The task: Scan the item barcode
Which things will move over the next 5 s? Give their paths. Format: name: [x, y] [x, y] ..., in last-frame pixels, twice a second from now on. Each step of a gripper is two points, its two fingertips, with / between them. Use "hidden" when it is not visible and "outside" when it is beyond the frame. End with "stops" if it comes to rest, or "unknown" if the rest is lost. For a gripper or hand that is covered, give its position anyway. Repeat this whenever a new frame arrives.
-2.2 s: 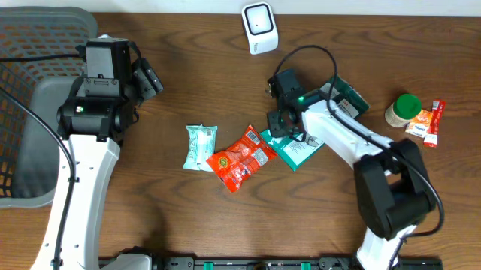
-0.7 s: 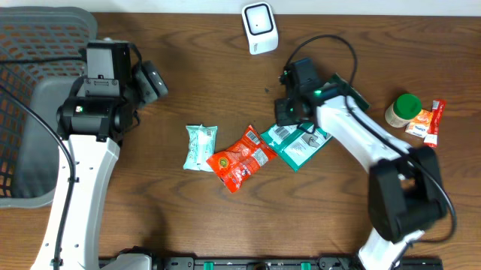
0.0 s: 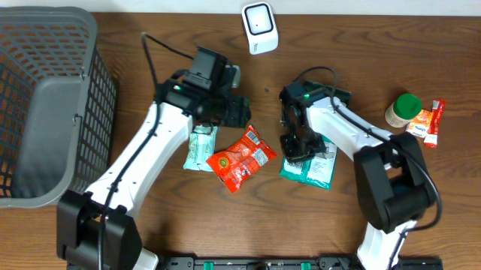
robot's left gripper: [226, 114]/[249, 116] [276, 117]/[285, 120] [298, 138]/[307, 142] [295, 140]/[304, 144] [295, 140]/[304, 144] [294, 141]/[303, 145] [294, 141]/[303, 145] [299, 126]/[310, 131] stops
robot's right gripper: [296, 161]/[297, 161] [343, 132]/[354, 135] [344, 150]/[357, 157] [330, 154]/[342, 159] [327, 151]/[339, 156] [323, 146]/[335, 149] [318, 145]/[329, 148] [325, 143]/[336, 146] [342, 149]/[361, 159] [331, 136]/[341, 143] [319, 137]/[325, 140]

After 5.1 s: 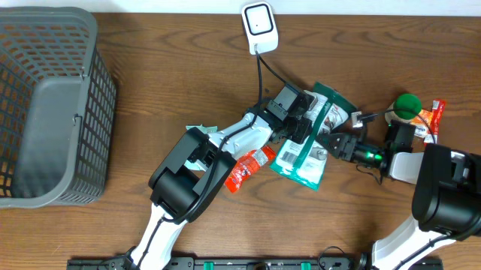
green and white 3M packet: [314, 136] [313, 138] [312, 141] [311, 115] [311, 81] [310, 48] hidden hidden [259, 9] hidden hidden
robot's left gripper: [300, 127]/[310, 131] [300, 127]/[310, 131] [292, 114]/[305, 120] [206, 78]/[230, 77] [138, 89]/[171, 75] stops
robot's right gripper: [316, 139]/[322, 142] [316, 145]/[318, 146] [317, 147]/[317, 147] [331, 139]/[331, 139] [320, 97]/[320, 97] [314, 45]/[314, 45] [277, 6]/[277, 6] outside [243, 14]/[243, 14] [232, 14]/[232, 14] [242, 30]/[242, 30]

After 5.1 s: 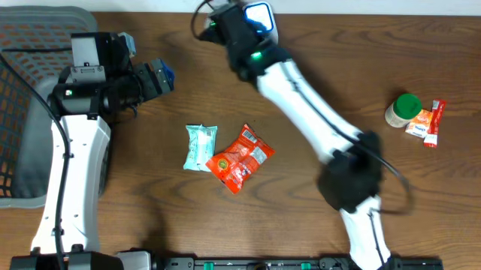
green and white 3M packet: hidden [323, 86] [342, 124] [334, 131] [334, 131] [342, 130] [369, 126] [387, 123] stops
red snack bag: [241, 158] [241, 158] [241, 158] [241, 158] [241, 158] [241, 158] [241, 158] [241, 158] [241, 158] [257, 164] [276, 170]
jar with green lid: [403, 110] [403, 110] [403, 110] [403, 110] [403, 110] [403, 110] [410, 106] [419, 100] stops
small orange packet: [420, 123] [420, 123] hidden hidden hidden [420, 123] [425, 122] [431, 121] stops
red stick sachet: [434, 123] [434, 123] [434, 123] [434, 123] [434, 123] [434, 123] [440, 125] [446, 127] stops
robot's right gripper: [251, 34]/[251, 34] [329, 94]/[329, 94] [345, 126]/[364, 123] [342, 114]/[362, 112] [288, 123]/[288, 123] [317, 141]/[317, 141] [354, 139]/[354, 139] [367, 139]/[367, 139] [294, 117]/[311, 117] [212, 149]/[229, 141] [251, 167]/[269, 158]

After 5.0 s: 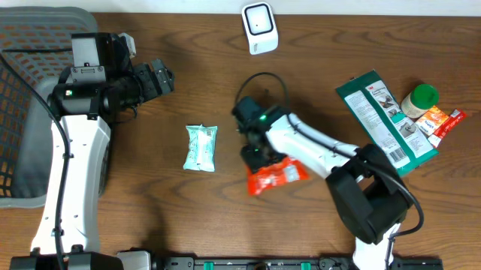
red snack bag: [276, 170] [304, 159] [304, 159] [307, 151] stops
robot's left gripper: [138, 89]/[171, 75] [138, 89]/[171, 75] [138, 89]/[171, 75] [138, 89]/[171, 75] [138, 89]/[171, 75] [138, 89]/[171, 75] [140, 88]/[173, 73] [207, 110]/[238, 104] [283, 127]/[284, 128] [300, 135]/[302, 135] [298, 135]/[301, 135]
robot's right gripper: [251, 167]/[269, 158] [278, 143]/[292, 137] [295, 178]/[295, 178] [281, 148]/[282, 148] [315, 124]/[319, 124] [341, 148]/[345, 148] [322, 161]/[324, 161] [321, 148]/[323, 148] [315, 140]/[315, 140] [313, 137]/[313, 137] [310, 141]/[313, 141]

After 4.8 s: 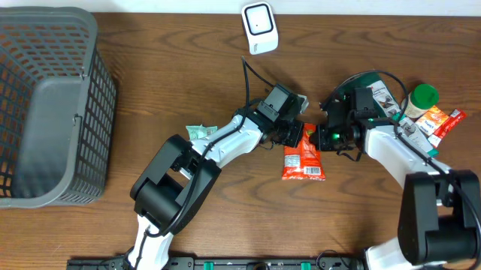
robot's left gripper: [299, 135]/[301, 136] [299, 133]/[302, 134] [298, 133]/[301, 134] [279, 116]/[288, 118] [283, 136]/[288, 137] [285, 148]/[290, 149] [282, 150]/[287, 151] [283, 150]/[288, 151] [283, 150]/[288, 151] [275, 145]/[293, 150] [255, 133]/[286, 142]
robot's right gripper: [310, 140]/[312, 140] [314, 151]/[314, 151] [316, 175]/[316, 175] [313, 147]/[326, 148] [316, 148]/[335, 150] [321, 144]/[336, 147] [309, 143]/[317, 147] [305, 141]/[310, 144] [304, 142]/[307, 143] stops

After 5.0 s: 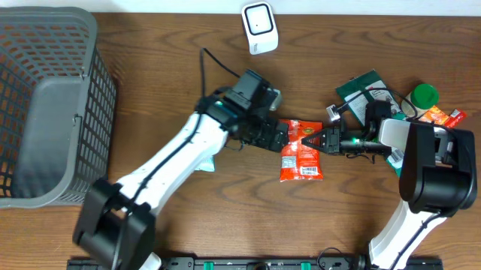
red snack bag: [301, 150] [305, 130] [307, 130] [308, 130] [308, 130] [308, 130] [307, 130] [305, 132] [277, 100] [263, 29] hidden
robot's left gripper: [255, 133]/[286, 142] [264, 137]/[288, 153] [280, 129]/[298, 149] [284, 132]/[300, 151] [284, 127]/[301, 145] [293, 134]/[302, 142] [298, 133]/[305, 139] [302, 136]/[303, 137] [271, 111]/[273, 111] [248, 14]/[250, 15] outside
robot's right gripper: [304, 141]/[305, 141] [311, 122]/[311, 121] [313, 121]/[312, 120] [313, 120]/[312, 120] [313, 120]/[312, 120] [313, 119]/[312, 120] [313, 119]/[313, 120] [314, 112]/[314, 111] [321, 122]/[327, 126] [316, 145]/[334, 153] [324, 149]/[351, 155]

